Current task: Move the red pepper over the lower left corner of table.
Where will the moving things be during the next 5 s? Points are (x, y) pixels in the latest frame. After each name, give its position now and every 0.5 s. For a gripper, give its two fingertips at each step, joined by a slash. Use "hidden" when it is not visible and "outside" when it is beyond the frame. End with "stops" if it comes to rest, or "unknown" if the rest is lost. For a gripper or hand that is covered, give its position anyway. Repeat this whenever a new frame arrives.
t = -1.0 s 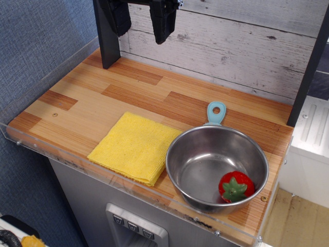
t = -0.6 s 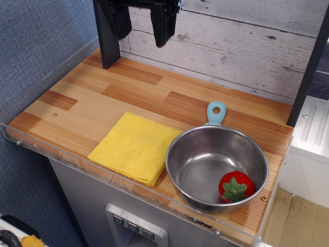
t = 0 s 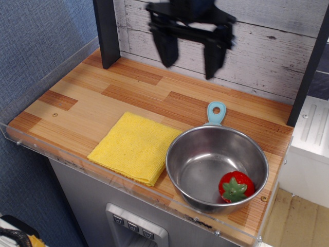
red toy strawberry with green top: (236, 187) (236, 187) (236, 187) (236, 187) (236, 187) (236, 187) (232, 185) (226, 181) (220, 178) (192, 141) (143, 91)
stainless steel bowl: (217, 169) (217, 169) (217, 169) (217, 169) (217, 169) (217, 169) (221, 170) (226, 170) (230, 171) stops
black robot gripper: (169, 66)/(209, 78) (194, 102)/(234, 120) (207, 141)/(244, 171) (205, 152)/(241, 184) (207, 152)/(243, 182) (208, 152)/(244, 180) (205, 159)/(239, 185) (201, 168)/(232, 192) (197, 176)/(225, 199) (168, 141)/(196, 159) (120, 94)/(148, 105)

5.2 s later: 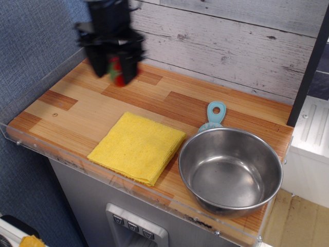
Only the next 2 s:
red toy strawberry with green top: (123, 71) (69, 81) (47, 92) (42, 102) (41, 114)
black robot gripper: (101, 76)/(128, 83) (46, 86)/(70, 93) (24, 97)/(49, 105) (19, 107)/(45, 115) (18, 113)/(48, 120)

